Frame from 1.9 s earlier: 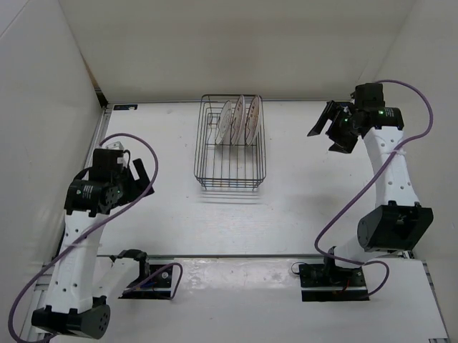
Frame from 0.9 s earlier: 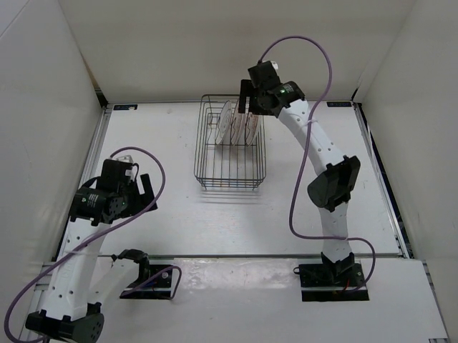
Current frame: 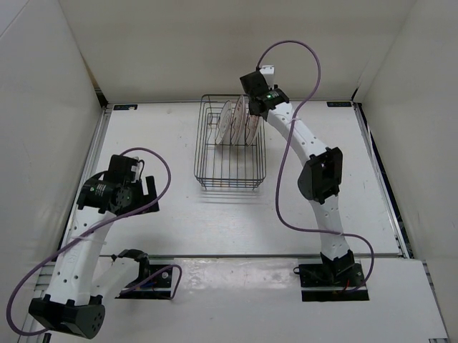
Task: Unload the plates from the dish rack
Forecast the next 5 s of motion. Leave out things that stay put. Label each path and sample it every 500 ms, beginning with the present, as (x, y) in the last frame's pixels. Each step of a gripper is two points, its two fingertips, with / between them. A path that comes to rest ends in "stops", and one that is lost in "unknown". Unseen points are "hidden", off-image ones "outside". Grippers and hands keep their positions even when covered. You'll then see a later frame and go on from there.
orange sunburst plate: (253, 121) (253, 121) (254, 117) (267, 106) (327, 122) (315, 166) (312, 173) (309, 179) (314, 177) stops
robot's left gripper: (128, 214)/(155, 209) (132, 215)/(158, 209) (134, 216)/(160, 210) (136, 221)/(162, 214) (136, 225)/(162, 216) (138, 225)/(163, 216) stops
robot's right gripper: (261, 110)/(271, 110) (263, 110)/(263, 110) (262, 108)/(262, 108) (272, 83)/(272, 83) (353, 125)/(353, 125) (336, 168)/(336, 168) (330, 177)/(331, 178) (328, 184)/(332, 188) (328, 197)/(332, 201) (337, 166)/(348, 176) (283, 68)/(293, 74)

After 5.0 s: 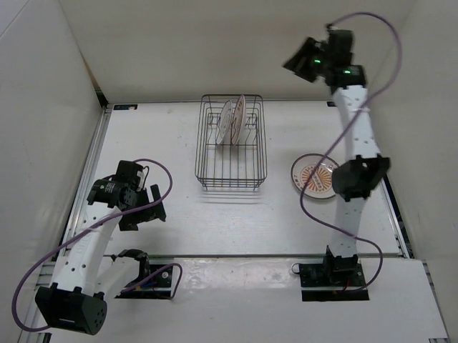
wire dish rack: (231, 143) (239, 141) (240, 140) (241, 140) (244, 139) stops
orange sunburst plate: (238, 120) (242, 119) (243, 119) (244, 119) (249, 119) (253, 119) (252, 117) hidden (334, 141) (322, 171) (319, 179)
white plate with dark rings: (224, 123) (228, 122) (228, 122) (229, 121) (232, 120) (236, 120) stops
robot's left gripper: (138, 228)/(163, 219) (133, 228)/(159, 219) (129, 227)/(155, 219) (129, 227)/(155, 219) (129, 227)/(155, 219) (129, 228)/(155, 219) (131, 228)/(157, 220) (133, 230)/(159, 221) (137, 232)/(162, 224) (146, 231)/(170, 223) (147, 230)/(172, 222)
robot's right gripper: (283, 67)/(293, 74) (228, 115)/(242, 116) (237, 93)/(252, 94) (251, 112)/(260, 112) (260, 116)/(260, 116) (263, 116)/(263, 116) (261, 111)/(261, 111) (274, 75)/(274, 75) (352, 132)/(352, 132) (339, 186)/(339, 186) (334, 189)/(336, 197)

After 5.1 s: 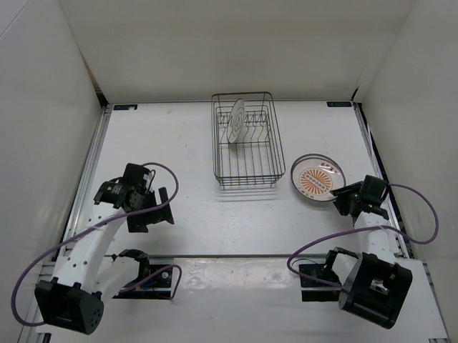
white plate with dark rings: (236, 121) (236, 121) (236, 121) (236, 121) (237, 120) (243, 114) (233, 95) (162, 158) (141, 182) (143, 189) (144, 190)
robot's left gripper: (148, 230)/(173, 222) (172, 177)/(194, 171) (223, 123)/(243, 124) (236, 106)/(252, 108) (244, 108)/(250, 109) (247, 108)/(248, 108) (240, 79)/(240, 79) (166, 136)/(167, 137) (156, 170)/(157, 171) (155, 178)/(165, 177) (152, 166)/(174, 161)
robot's right gripper: (332, 191)/(335, 200) (349, 181)/(354, 193) (334, 173)/(342, 182) (335, 173)/(347, 181) (337, 175)/(354, 184) (333, 180)/(351, 188) (330, 181)/(348, 188) (316, 177)/(334, 184) (300, 170)/(319, 176) (292, 158)/(311, 164) (279, 163)/(297, 170)

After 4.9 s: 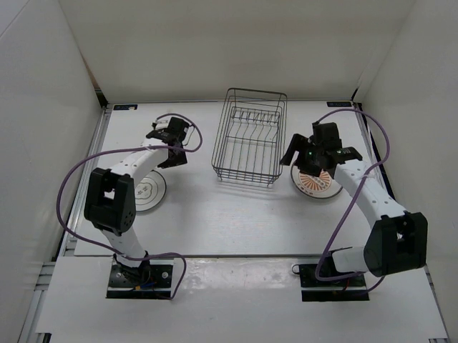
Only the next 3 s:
wire dish rack: (251, 137) (251, 137) (251, 137) (249, 138) (244, 150) stops
robot's left gripper: (152, 169)/(174, 164) (141, 173)/(166, 164) (130, 185)/(155, 175) (132, 185)/(157, 176) (131, 189)/(157, 180) (131, 190)/(156, 181) (139, 184)/(165, 182)
robot's right gripper: (281, 162)/(299, 170) (273, 155)/(289, 162) (274, 163)/(281, 165) (275, 173)/(276, 173) (276, 183)/(276, 183) (266, 176)/(286, 178) (289, 142)/(313, 151)

